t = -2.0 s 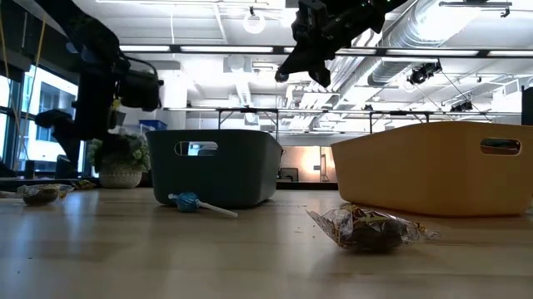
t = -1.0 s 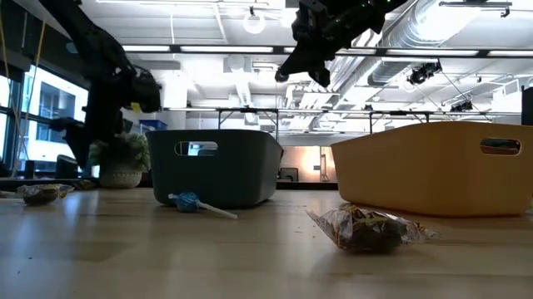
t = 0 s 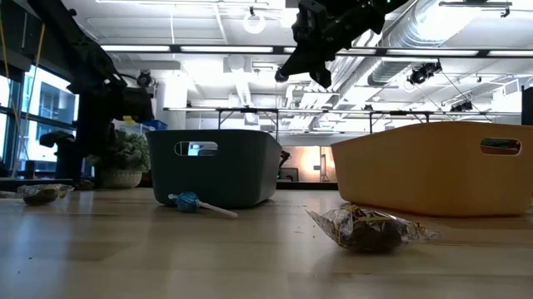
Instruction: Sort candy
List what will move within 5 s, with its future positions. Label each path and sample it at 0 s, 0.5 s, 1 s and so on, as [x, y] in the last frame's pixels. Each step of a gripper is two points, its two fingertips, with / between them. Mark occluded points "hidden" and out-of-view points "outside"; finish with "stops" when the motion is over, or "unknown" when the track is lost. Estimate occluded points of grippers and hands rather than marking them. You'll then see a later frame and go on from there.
small gold-wrapped candy: [83, 184] [152, 145] [220, 105] [288, 66] hidden hidden hidden hidden hidden hidden hidden
brown candy in clear wrapper: [43, 194] [43, 194] [43, 194] [43, 194] [43, 194] [43, 194] [43, 194] [42, 194] [155, 68] hidden hidden
robot's left gripper: [77, 182]/[96, 188] [95, 193]/[99, 193] [156, 116]/[159, 114] [291, 70]/[293, 66] [377, 71]/[386, 44] [267, 59]/[271, 39] [94, 140]/[91, 130] [31, 202]/[26, 208] [156, 84]/[157, 81] [302, 58]/[303, 56] [363, 78]/[368, 67]
robot's right gripper: [282, 73]/[282, 73] [282, 73]/[282, 73] [304, 9]/[304, 9] outside [309, 2]/[309, 2] [311, 7]/[311, 7] [312, 12]/[312, 12] [314, 19]/[314, 19] [317, 24]/[317, 24] [317, 25]/[317, 25] [317, 29]/[317, 29]

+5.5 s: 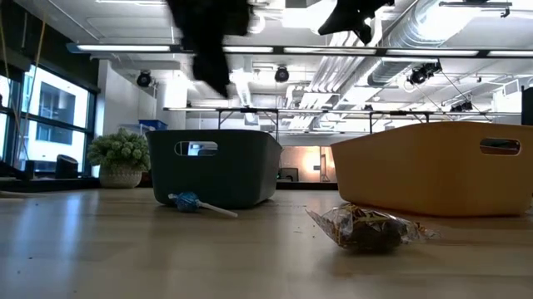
red candy packet: hidden hidden hidden [18, 196] [18, 196] [18, 196] [92, 119] [231, 105] hidden hidden hidden
robot's left gripper: [228, 99]/[230, 87] outside outside [79, 107]/[79, 107] [48, 139]/[50, 135] [0, 212]/[2, 213] [121, 126]/[121, 125] [242, 99]/[245, 95] [155, 106]/[162, 102] [13, 154]/[22, 159] [15, 180]/[14, 186]

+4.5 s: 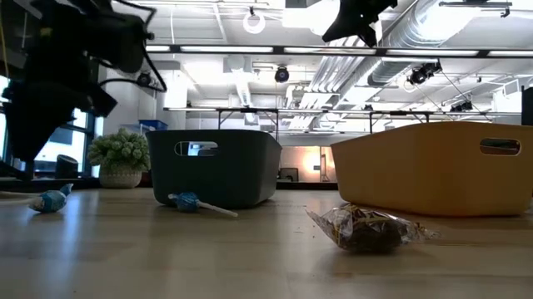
orange bin: [437, 169] [437, 169] [437, 169] [437, 169] [437, 169] [437, 169] [437, 169] [437, 169] [426, 168] [406, 166] [400, 165]
dark green bin: [214, 168] [214, 168] [214, 168] [214, 168] [214, 168] [214, 168] [214, 168] [214, 168] [214, 168] [208, 168] [202, 168]
robot's left gripper: [14, 156]/[23, 160] [15, 180]/[13, 187] outside [59, 169]/[59, 169] [230, 65]/[230, 65] [331, 65]/[331, 65] outside outside outside outside [273, 7]/[273, 7]
robot's right gripper: [324, 40]/[324, 40] [321, 42]/[321, 42] [311, 54]/[311, 54] [313, 47]/[313, 47] [335, 23]/[335, 23] [374, 55]/[374, 55] [417, 107]/[417, 107] [414, 144]/[414, 144] [418, 173]/[418, 173] [288, 144]/[288, 144] [329, 70]/[329, 70]

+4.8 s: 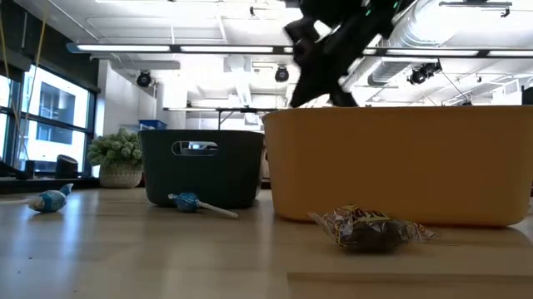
blue and white lollipop: [46, 200] [46, 200] [46, 200] [46, 200] [46, 200] [61, 177] [122, 107] [201, 70] [277, 69] [311, 72] [316, 77]
robot's left gripper: outside [311, 75]/[312, 74] [292, 66]/[297, 45] [129, 55]/[134, 34] [45, 177]/[60, 176] [39, 218]/[47, 221] [114, 89]/[114, 89] [241, 70]/[241, 70] [308, 71]/[308, 71] [312, 67]/[312, 67] [315, 60]/[315, 60]
robot's right gripper: [292, 105]/[292, 105] [354, 47]/[354, 47] [362, 55]/[362, 55] [362, 60]/[362, 60] [363, 63]/[363, 63] [366, 65]/[366, 65] [367, 66]/[367, 66] [361, 62]/[361, 62] [347, 46]/[347, 46] stops

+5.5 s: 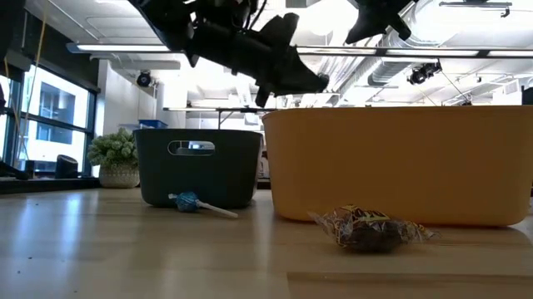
blue lollipop: hidden hidden hidden hidden hidden hidden [32, 198] [34, 198] [35, 198] [32, 198] [114, 107]
robot's left gripper: [323, 89]/[324, 88] [320, 81]/[329, 67] [201, 75]/[209, 57] [11, 139]/[43, 127] outside outside [26, 158]/[29, 158] [91, 124]/[95, 122] [17, 184]/[41, 186] [8, 216]/[31, 217] [53, 139]/[58, 136]
robot's right gripper: [346, 43]/[346, 43] [346, 43]/[346, 43] [349, 48]/[349, 48] [353, 52]/[353, 52] [354, 53]/[354, 53] [355, 55]/[355, 55] [356, 56]/[356, 56] [356, 56]/[356, 56] [356, 56]/[356, 56] [356, 57]/[356, 57] [359, 59]/[359, 59]

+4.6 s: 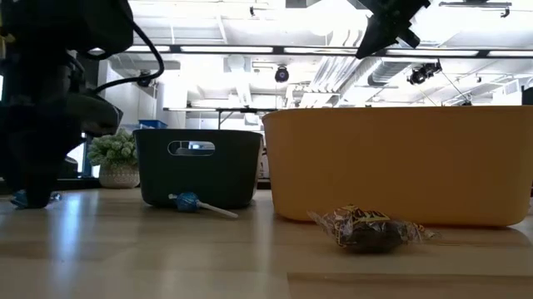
blue lollipop: [31, 199] [134, 84] [263, 56] [329, 59] hidden hidden hidden hidden hidden hidden hidden
dark green bin: [198, 168] [198, 168] [198, 168] [198, 168] [198, 168] [198, 168] [198, 168] [198, 168] [198, 168] [202, 168] [210, 170]
robot's left gripper: [7, 216]/[17, 217] [102, 102]/[107, 98] [278, 56]/[280, 51] [338, 80]/[346, 61] [324, 85]/[333, 63] [320, 92]/[330, 75] [223, 110]/[217, 97] [211, 85]/[207, 74] [181, 82]/[181, 82] [206, 136]/[206, 136] [204, 123]/[204, 123]
robot's right gripper: [357, 58]/[357, 58] [360, 60]/[360, 60] [354, 53]/[354, 53] [353, 53]/[353, 53] [353, 53]/[353, 53] [350, 51]/[350, 51] [348, 70]/[348, 70] [334, 58]/[334, 58] [335, 43]/[335, 43] [337, 38]/[337, 38] [337, 39]/[337, 39]

